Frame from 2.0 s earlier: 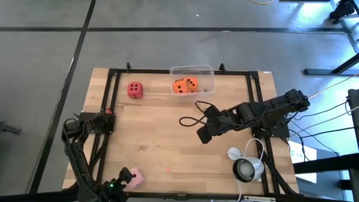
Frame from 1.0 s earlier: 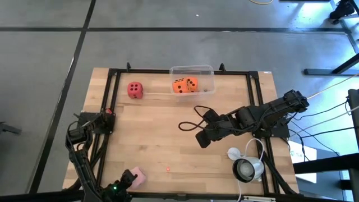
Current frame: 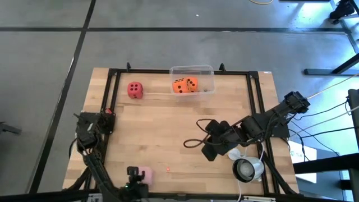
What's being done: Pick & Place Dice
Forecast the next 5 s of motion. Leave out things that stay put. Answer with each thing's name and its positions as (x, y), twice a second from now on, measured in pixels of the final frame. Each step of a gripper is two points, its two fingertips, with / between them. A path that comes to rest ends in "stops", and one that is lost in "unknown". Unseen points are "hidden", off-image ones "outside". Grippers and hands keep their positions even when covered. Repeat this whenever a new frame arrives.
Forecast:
large pink die: (144, 176) (155, 158) (167, 139) (175, 122) (181, 104) (182, 107) (181, 108) (180, 109) stops
robot's left gripper: (147, 174)/(147, 179) (160, 172)/(161, 175) (171, 155)/(173, 158) (168, 112)/(169, 114) (175, 98)/(175, 100) (177, 100)/(177, 101) (177, 101)/(177, 103) (176, 102)/(176, 104) (177, 103)/(178, 104) (181, 107)/(181, 108) (181, 102)/(183, 109)
robot's right gripper: (204, 142)/(205, 142) (211, 150)/(211, 150) (219, 136)/(219, 135) (213, 127)/(216, 116) (201, 121)/(206, 101) (192, 122)/(199, 100) (188, 119)/(195, 97) (182, 121)/(187, 99) (182, 117)/(187, 101) (182, 113)/(186, 102) (182, 114)/(185, 105)

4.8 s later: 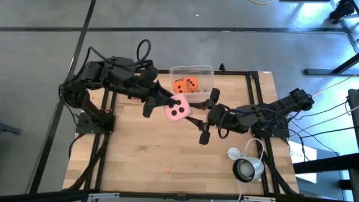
large pink die: (178, 107) (177, 109) (179, 103) (185, 88) (192, 74) (199, 71) (199, 77) (198, 80) stops
robot's left gripper: (181, 104)/(182, 107) (180, 98)/(182, 107) (174, 87)/(175, 96) (154, 88)/(153, 100) (161, 118)/(163, 133) (158, 128)/(160, 140) (150, 122)/(151, 131) (147, 120)/(148, 129) stops
robot's right gripper: (182, 113)/(185, 104) (183, 117)/(185, 108) (183, 117)/(185, 108) (189, 97)/(192, 92) (196, 78)/(200, 75) (204, 72)/(206, 71) (203, 76)/(204, 76) (203, 79)/(203, 79) (207, 80)/(207, 80) (206, 81)/(207, 80) (201, 83)/(209, 78)

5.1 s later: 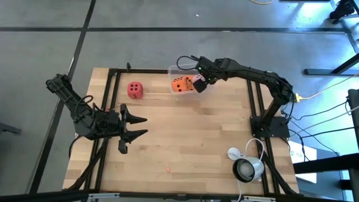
robot's left gripper: (147, 121)/(147, 131) (147, 121)/(147, 131) (150, 123)/(150, 133) (157, 132)/(158, 141) (164, 160)/(161, 168) (168, 170)/(164, 178) (168, 168)/(165, 175) (169, 170)/(167, 174) (168, 171)/(167, 172) (171, 167)/(171, 167) (179, 141)/(179, 141)
robot's right gripper: (201, 84)/(209, 78) (203, 85)/(211, 80) (207, 81)/(214, 76) (212, 86)/(219, 80) (213, 96)/(220, 90) (214, 104)/(220, 98) (214, 107)/(220, 101) (211, 111)/(217, 104) (210, 112)/(216, 105) (210, 116)/(216, 108) (204, 119)/(206, 107)

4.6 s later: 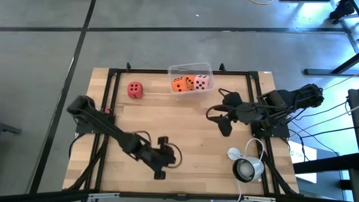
tiny red die: hidden hidden hidden (186, 110) (187, 107) (187, 108) (187, 108) (187, 107) (186, 105) (192, 97) (203, 79)
robot's left gripper: (173, 162)/(173, 163) (180, 137)/(180, 137) (184, 119)/(184, 119) (186, 110)/(186, 110) (187, 107)/(187, 107) (187, 107)/(187, 107) (187, 107)/(187, 107) (187, 106)/(187, 107) (187, 105)/(185, 109) (183, 106)/(179, 110) (156, 96)/(155, 101)
robot's right gripper: (210, 118)/(214, 109) (202, 119)/(205, 107) (188, 121)/(190, 107) (186, 119)/(190, 105) (182, 117)/(186, 103) (181, 111)/(184, 103) (182, 110)/(185, 105) (184, 106)/(186, 104) (185, 107)/(186, 104) (191, 98)/(193, 96) (202, 80)/(204, 78)

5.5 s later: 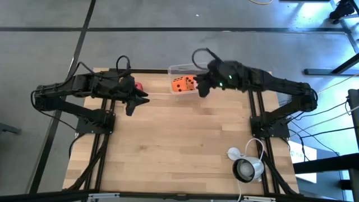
robot's left gripper: (148, 96)/(149, 100) (147, 96)/(149, 101) (147, 91)/(149, 96) (145, 86)/(148, 91) (145, 85)/(147, 90) (145, 85)/(147, 89) (144, 82)/(148, 89) (147, 78)/(152, 85) (147, 81)/(152, 89) (136, 80)/(140, 89) (127, 87)/(133, 95)
robot's right gripper: (194, 77)/(195, 76) (191, 76)/(192, 75) (193, 74)/(194, 73) (197, 71)/(199, 70) (198, 72)/(200, 71) (196, 72)/(202, 70) (191, 78)/(196, 76) (194, 72)/(199, 69) (211, 64)/(217, 60) (213, 65)/(219, 61) (213, 67)/(219, 62)

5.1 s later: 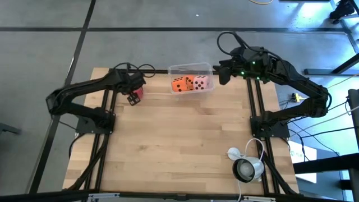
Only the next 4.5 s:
large red die: (135, 90) (135, 90) (135, 90) (135, 90) (135, 90) (135, 90) (137, 91) (141, 94) (150, 81) (170, 68)
robot's left gripper: (127, 85)/(133, 94) (132, 87)/(136, 96) (132, 89)/(135, 98) (133, 87)/(136, 96) (132, 90)/(134, 99) (132, 92)/(133, 96) (134, 94)/(135, 96) (137, 94)/(137, 94) (143, 83)/(143, 83) (161, 64)/(161, 64)

